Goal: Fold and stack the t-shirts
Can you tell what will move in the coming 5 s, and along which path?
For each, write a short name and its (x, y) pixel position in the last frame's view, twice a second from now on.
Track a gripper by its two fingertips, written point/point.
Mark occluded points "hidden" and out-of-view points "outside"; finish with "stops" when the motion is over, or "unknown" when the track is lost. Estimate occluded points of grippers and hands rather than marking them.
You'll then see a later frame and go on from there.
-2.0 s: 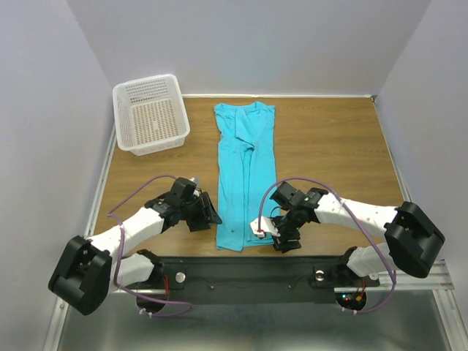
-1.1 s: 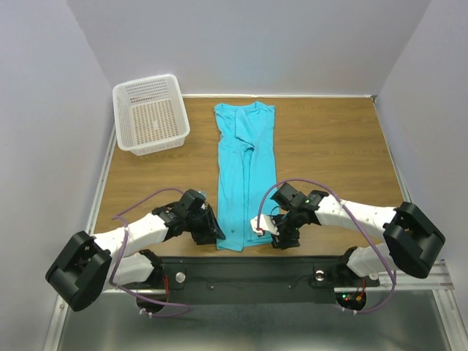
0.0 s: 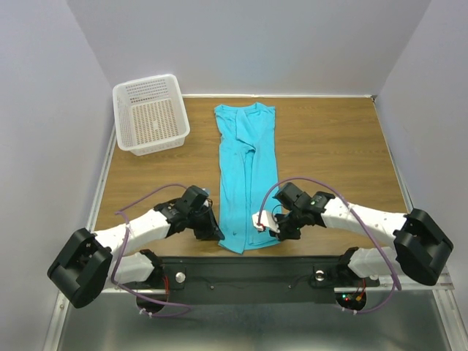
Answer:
turquoise t-shirt: (248, 176) (248, 162) (248, 155) (248, 152) (248, 151) (248, 148) (247, 147) stops
left gripper: (221, 240)/(224, 238) (221, 211)/(224, 209) (223, 173)/(227, 171) (222, 166)/(226, 164) (223, 161)/(226, 159) (224, 153)/(227, 150) (222, 149)/(225, 147) (220, 146)/(224, 143) (219, 137)/(224, 132) (217, 139)/(222, 136) (222, 156)/(226, 153)
right gripper: (280, 241)/(276, 238) (283, 213)/(280, 211) (280, 186)/(276, 184) (278, 174)/(274, 172) (278, 168)/(274, 165) (277, 159)/(273, 157) (276, 153)/(272, 150) (276, 149)/(272, 147) (278, 142)/(272, 139) (275, 147)/(269, 145) (271, 149)/(266, 148)

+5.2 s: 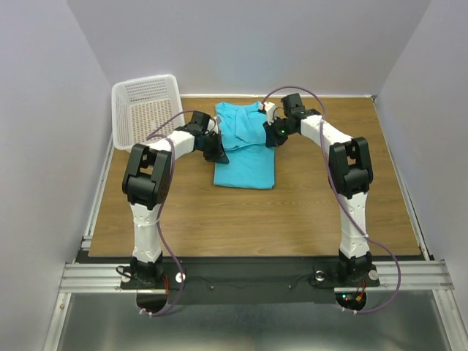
turquoise t-shirt: (245, 146) (245, 146) (245, 146) (245, 146) (245, 146) (245, 146) (245, 146) (246, 152) (246, 178) (246, 175) (245, 171)
left gripper: (225, 164)/(229, 162) (227, 153)/(230, 151) (223, 142)/(230, 140) (213, 168)/(221, 165) (209, 187)/(217, 184) (214, 186)/(220, 183) (217, 185)/(221, 182) (217, 194)/(221, 191) (219, 219)/(222, 216) (218, 194)/(222, 191) (218, 170)/(222, 167)
right gripper: (271, 147)/(266, 146) (272, 145)/(267, 144) (280, 156)/(270, 154) (282, 183)/(267, 179) (280, 195)/(263, 190) (279, 195)/(263, 188) (273, 190)/(263, 185) (274, 191)/(269, 188) (282, 204)/(278, 202) (280, 186)/(277, 184) (279, 168)/(275, 166)

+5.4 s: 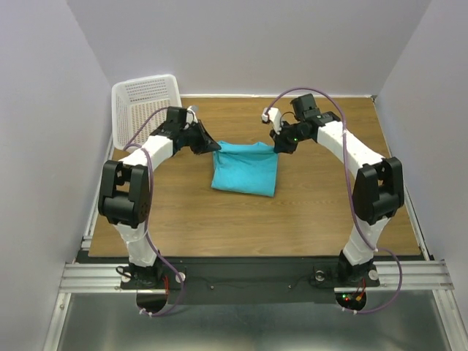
turquoise t-shirt: (245, 168) (244, 166) (244, 161) (245, 155) (245, 154) (245, 154) (245, 154) (245, 154) (246, 154) stops
left gripper: (218, 150)/(222, 148) (217, 147)/(221, 145) (218, 141)/(222, 138) (218, 132)/(226, 126) (216, 117)/(224, 111) (230, 134)/(236, 131) (236, 141)/(241, 138) (234, 132)/(238, 130) (232, 122)/(237, 119) (236, 130)/(240, 127) (237, 157)/(242, 155)
right gripper: (278, 154)/(274, 151) (277, 152)/(273, 150) (276, 150)/(273, 148) (278, 153)/(265, 139) (279, 151)/(265, 131) (274, 150)/(267, 142) (273, 150)/(268, 148) (273, 149)/(269, 147) (274, 148)/(270, 146) (275, 143)/(271, 140) (274, 146)/(270, 145)

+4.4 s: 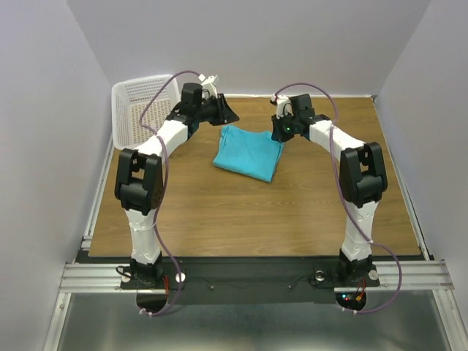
turquoise t-shirt: (249, 153) (249, 153) (249, 154) (254, 152) (253, 153) (253, 153) (253, 154) (256, 155) (256, 155) (256, 155) (263, 153)
left gripper: (235, 122)/(239, 118) (238, 156)/(243, 153) (234, 162)/(239, 159) (235, 139)/(239, 136) (239, 140)/(243, 137) (239, 138)/(243, 135) (237, 133)/(242, 130) (235, 124)/(242, 120) (218, 97)/(226, 81) (186, 154)/(192, 136) (180, 166)/(185, 146)
right gripper: (276, 142)/(272, 139) (273, 146)/(268, 145) (279, 146)/(275, 144) (286, 139)/(282, 136) (276, 163)/(272, 162) (275, 174)/(271, 173) (278, 176)/(273, 175) (287, 175)/(279, 174) (299, 178)/(282, 173) (272, 189)/(249, 184) (273, 176)/(255, 173)

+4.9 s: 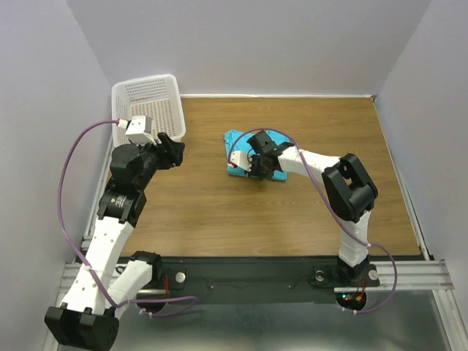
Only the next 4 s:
turquoise t-shirt: (257, 155) (289, 146) (337, 136) (341, 126) (342, 122) stops
left gripper: (180, 165)/(184, 145) (181, 171)/(187, 151) (185, 171)/(191, 154) (186, 172)/(194, 155) (185, 169)/(193, 151) (180, 162)/(184, 141) (180, 167)/(177, 149) (181, 170)/(182, 151) (181, 171)/(182, 151)
right gripper: (265, 178)/(247, 175) (305, 168)/(289, 162) (341, 157)/(326, 150) (347, 148)/(332, 142) (351, 139)/(340, 123) (342, 148)/(338, 134) (348, 159)/(355, 135) (353, 161)/(363, 136) (354, 162)/(363, 137)

